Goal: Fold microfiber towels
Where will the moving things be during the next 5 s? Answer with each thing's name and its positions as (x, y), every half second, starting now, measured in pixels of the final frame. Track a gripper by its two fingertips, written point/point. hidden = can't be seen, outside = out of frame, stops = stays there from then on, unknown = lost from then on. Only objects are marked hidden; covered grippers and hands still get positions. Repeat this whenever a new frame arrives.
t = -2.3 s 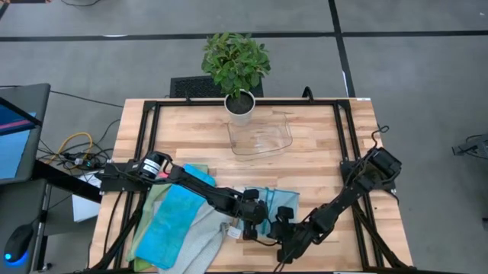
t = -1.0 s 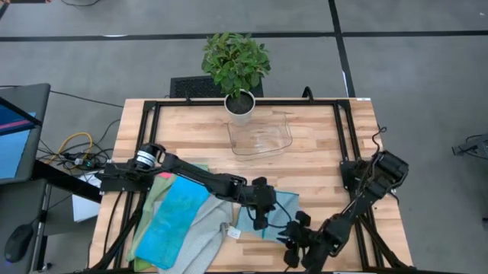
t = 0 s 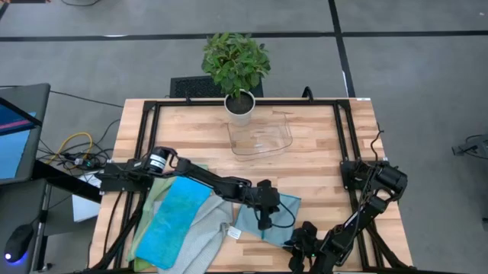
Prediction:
robot's left gripper: (280, 210)/(280, 210) (281, 207)/(281, 207) (279, 196)/(279, 196) (260, 190)/(260, 190) (234, 209)/(235, 213) (243, 224)/(245, 230) (236, 220)/(237, 226) (235, 223)/(234, 229) (236, 222)/(236, 223) (240, 224)/(240, 225) (238, 229)/(238, 229)
robot's right gripper: (285, 249)/(287, 244) (285, 249)/(287, 244) (287, 250)/(289, 245) (287, 250)/(289, 246) (284, 249)/(286, 243) (281, 252)/(283, 246) (282, 252)/(284, 245) (281, 249)/(283, 242) (284, 250)/(286, 244) (271, 242)/(271, 238) (268, 242)/(268, 239)

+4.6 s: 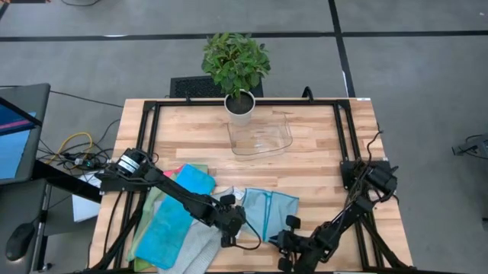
robot's left gripper: (239, 224)/(239, 225) (240, 229)/(240, 230) (254, 224)/(254, 224) (256, 228)/(256, 228) (258, 233)/(258, 233) (261, 238)/(261, 238) (263, 238)/(263, 238) (263, 238)/(263, 238) (267, 238)/(267, 238) (269, 235)/(269, 236) (273, 229)/(272, 237)
robot's right gripper: (269, 241)/(270, 238) (268, 240)/(269, 238) (277, 239)/(278, 236) (277, 235)/(278, 232) (278, 234)/(278, 231) (275, 232)/(275, 229) (270, 224)/(271, 221) (270, 224)/(270, 222) (270, 225)/(270, 222) stops

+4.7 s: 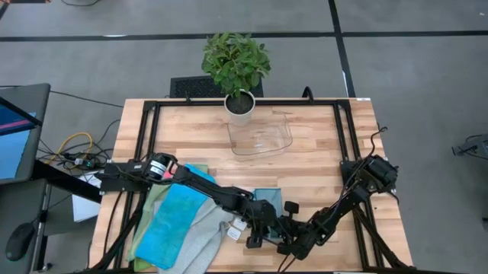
robot's left gripper: (268, 234)/(268, 238) (275, 224)/(274, 232) (257, 208)/(256, 216) (243, 219)/(239, 227) (240, 211)/(236, 218) (242, 210)/(240, 216) (245, 210)/(245, 210) (262, 202)/(262, 203) (265, 202)/(265, 202) (271, 205)/(271, 205) (275, 203)/(275, 203)
robot's right gripper: (270, 226)/(271, 223) (279, 223)/(280, 219) (277, 241)/(278, 233) (270, 244)/(271, 232) (271, 241)/(272, 232) (271, 241)/(273, 231) (274, 243)/(276, 234) (285, 249)/(288, 240) (284, 248)/(287, 239) (281, 241)/(284, 233) (281, 237)/(285, 229)

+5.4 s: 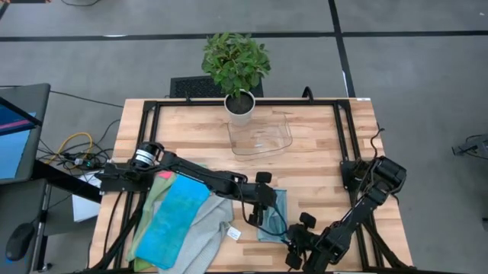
robot's left gripper: (275, 203)/(275, 203) (276, 203)/(276, 203) (278, 201)/(278, 201) (278, 200)/(278, 200) (279, 200)/(279, 200) (280, 199)/(279, 200) (280, 197)/(280, 203) (279, 208)/(279, 211) (276, 229)/(276, 229) stops
robot's right gripper: (281, 239)/(284, 231) (286, 241)/(288, 232) (280, 238)/(283, 229) (277, 236)/(279, 228) (278, 235)/(279, 229) (281, 236)/(282, 234) (285, 237)/(286, 236) (293, 237)/(294, 235) (294, 236)/(295, 234) (296, 233)/(298, 231) (291, 218)/(292, 217)

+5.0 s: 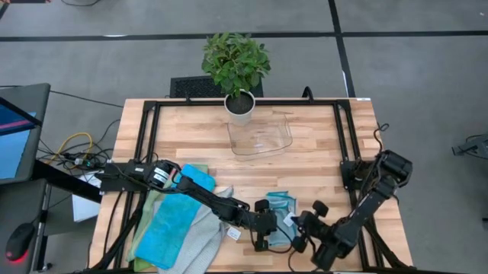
robot's right gripper: (291, 218)/(292, 217) (285, 211)/(286, 210) (298, 203)/(299, 203) (290, 205)/(292, 202) (285, 203)/(287, 197) (291, 198)/(294, 194) (279, 210)/(280, 204) (277, 205)/(277, 200) (278, 202)/(278, 202) (282, 191)/(283, 189) (274, 208)/(274, 203)

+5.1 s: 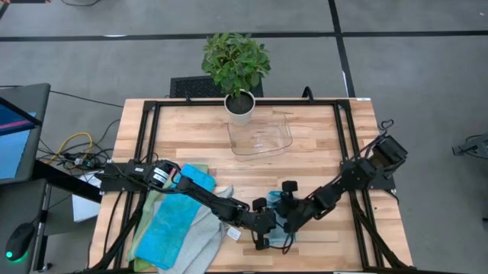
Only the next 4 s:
robot's right gripper: (274, 207)/(274, 202) (274, 202)/(274, 202) (279, 195)/(279, 195) (283, 194)/(284, 191) (288, 192)/(289, 189) (285, 192)/(287, 185) (280, 201)/(280, 194) (280, 196)/(280, 194) (282, 192)/(282, 191)

